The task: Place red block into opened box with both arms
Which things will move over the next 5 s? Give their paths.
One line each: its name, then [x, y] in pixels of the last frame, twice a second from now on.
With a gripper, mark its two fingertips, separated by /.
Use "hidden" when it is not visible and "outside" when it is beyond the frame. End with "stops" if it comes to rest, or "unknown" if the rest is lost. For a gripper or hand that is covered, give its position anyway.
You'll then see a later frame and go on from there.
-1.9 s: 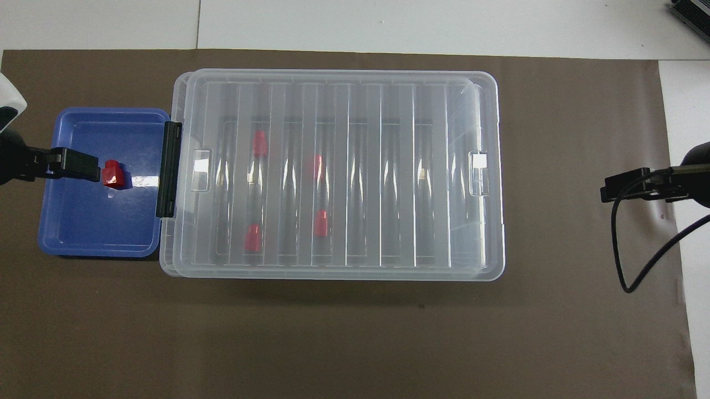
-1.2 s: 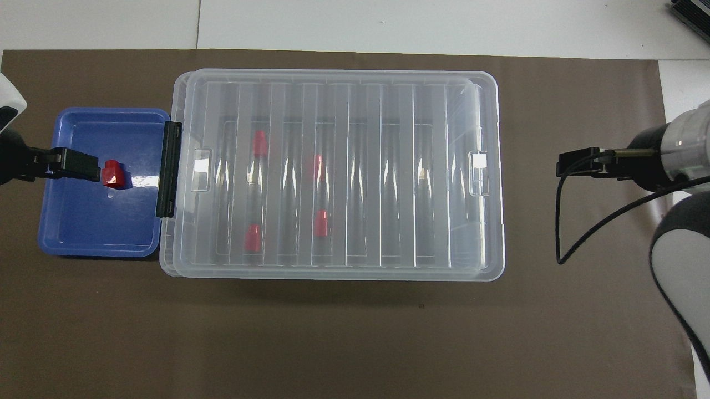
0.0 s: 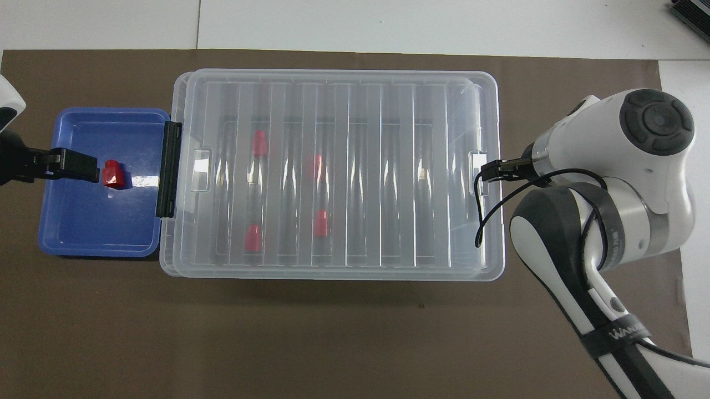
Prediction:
clear ribbed plastic lid: [339, 173] [350, 173] [362, 173] [374, 173] [387, 173] [405, 173] [419, 173] [432, 173] [443, 173] [449, 173] [449, 173]
red block: [113, 174] [113, 174] [113, 174] [113, 174] [113, 174] [113, 174] [113, 174] [113, 174] [113, 174] [112, 174] [90, 160]
robot's left gripper: [91, 173]/[29, 174] [82, 172]/[20, 175] [64, 165]/[3, 168] [71, 170]/[13, 172] [73, 177]/[23, 183] [90, 177]/[45, 184] [111, 175]/[70, 181] [126, 173]/[87, 179] [125, 175]/[95, 179] [119, 175]/[105, 177] [96, 163]/[81, 166]
robot's right gripper: [539, 173]/[492, 176] [547, 167]/[500, 172] [560, 165]/[512, 170] [574, 165]/[525, 168] [584, 165]/[535, 166] [603, 164]/[554, 166] [614, 165]/[565, 166] [630, 166]/[580, 166] [641, 168]/[591, 167] [647, 170]/[597, 168] [657, 165]/[605, 162]

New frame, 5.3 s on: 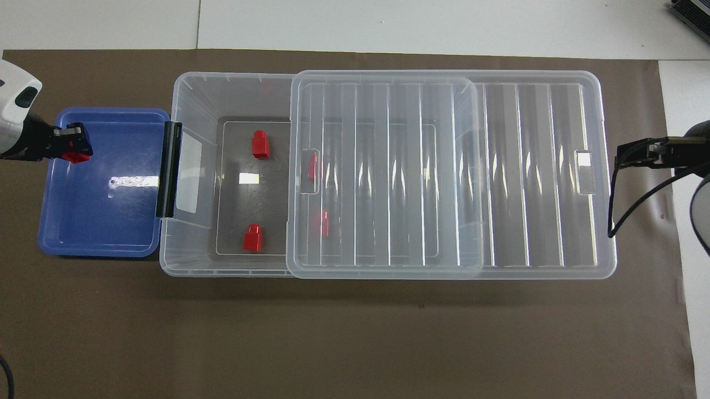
red block: [73, 149] [141, 139] [195, 144] [223, 160] [243, 176] [252, 182] hidden [252, 182] stops
robot's left gripper: [85, 149]/[68, 153] [160, 138]/[142, 146] [206, 138]/[190, 146] [228, 157]/[212, 162] [245, 176]/[231, 181] [259, 181]/[246, 185] [262, 183]/[243, 189] [265, 178]/[228, 191] [256, 172]/[215, 185] [233, 154]/[186, 171] [129, 150]/[68, 161]
robot's right gripper: [676, 168]/[620, 162] [707, 199]/[645, 191] [704, 199]/[642, 192] [698, 199]/[637, 192] [696, 204]/[635, 198] [688, 201]/[628, 194] [679, 199]/[619, 195] [679, 197]/[619, 192] [679, 197]/[619, 192] [675, 191]/[629, 189] [668, 181]/[667, 181]

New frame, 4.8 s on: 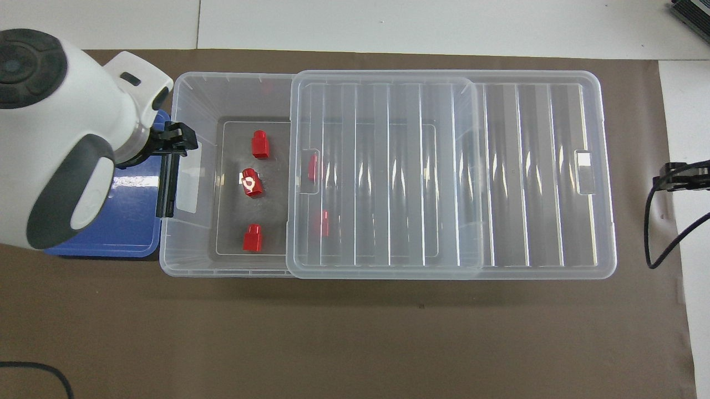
clear ribbed plastic lid: [449, 173] [449, 173] [449, 173] [447, 173] [432, 173] [401, 173] [374, 173] [355, 173] [348, 173] [344, 173] [342, 173]
robot's left gripper: [178, 149]/[122, 161] [54, 170]/outside [48, 178]/outside [28, 183]/outside [31, 184]/outside [32, 184]/outside [34, 183]/outside [34, 183]/outside [34, 183]/outside [46, 181]/outside [47, 178]/outside
robot's right gripper: [670, 184]/[657, 184] [665, 167]/[664, 167] [629, 161]/[629, 161] [612, 156]/[611, 156] [590, 153]/[589, 153] [562, 153]/[562, 153] [533, 152]/[533, 152] [519, 153]/[518, 153] [512, 153]/[511, 153] [506, 153]/[506, 153] [505, 153]/[505, 153]

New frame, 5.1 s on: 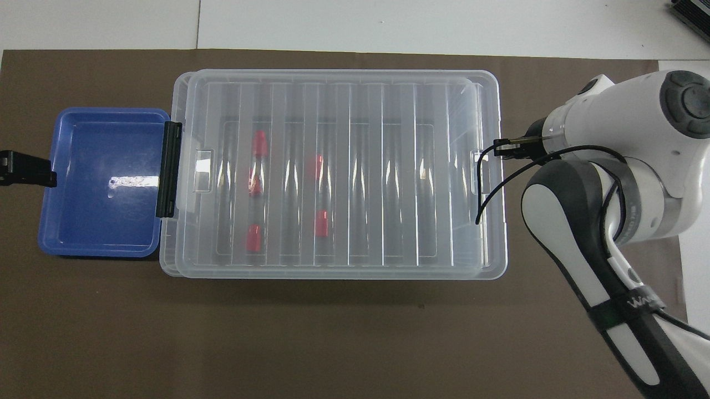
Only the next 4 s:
robot's left gripper: [47, 178]/outside [47, 178]/outside [49, 177]/outside [53, 176]/outside [72, 174]/[9, 178] stops
robot's right gripper: [505, 153]/[505, 153] [502, 154]/[501, 154] [568, 145]/[532, 144] [663, 171]/[607, 166] [695, 196]/[635, 193] [695, 195]/[636, 195] [694, 191]/[633, 193] [686, 190]/[626, 192] [687, 187]/[627, 189]

